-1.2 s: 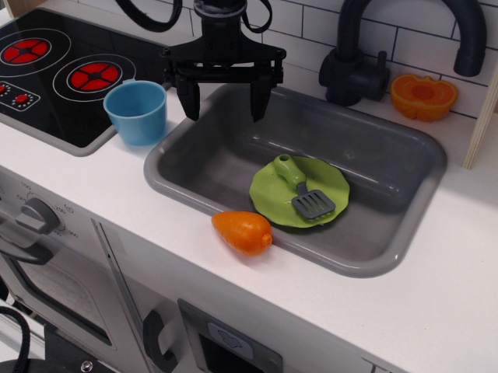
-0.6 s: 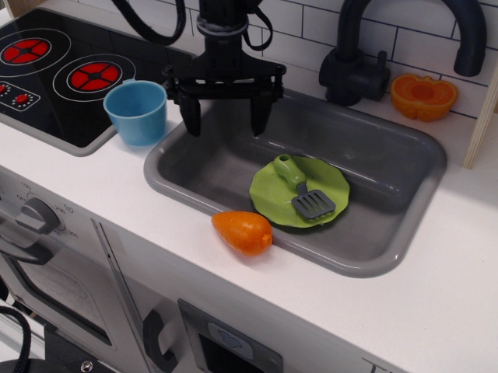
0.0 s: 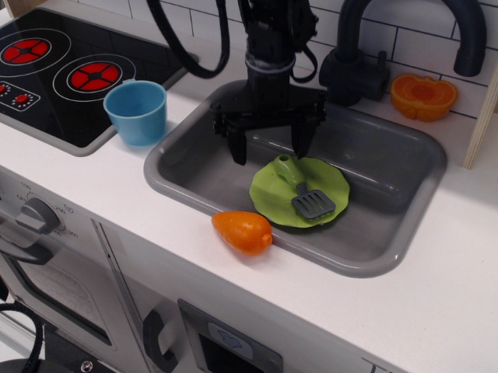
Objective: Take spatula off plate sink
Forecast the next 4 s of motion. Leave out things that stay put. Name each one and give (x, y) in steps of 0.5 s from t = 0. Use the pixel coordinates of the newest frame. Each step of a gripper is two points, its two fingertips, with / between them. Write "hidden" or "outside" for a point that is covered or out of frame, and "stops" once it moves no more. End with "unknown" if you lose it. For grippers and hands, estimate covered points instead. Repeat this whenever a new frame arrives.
green-handled spatula: (303, 188) (303, 188) (303, 188) (300, 183) (301, 176) (331, 197) (344, 214) (349, 226) (349, 231)
black gripper: (240, 164)/(300, 158) (261, 184)/(318, 175) (274, 191)/(315, 184) (279, 186)/(309, 181) (284, 178)/(311, 174) (319, 194)/(347, 198) (334, 210)/(363, 217) (336, 220)/(372, 229) (327, 221)/(384, 235)

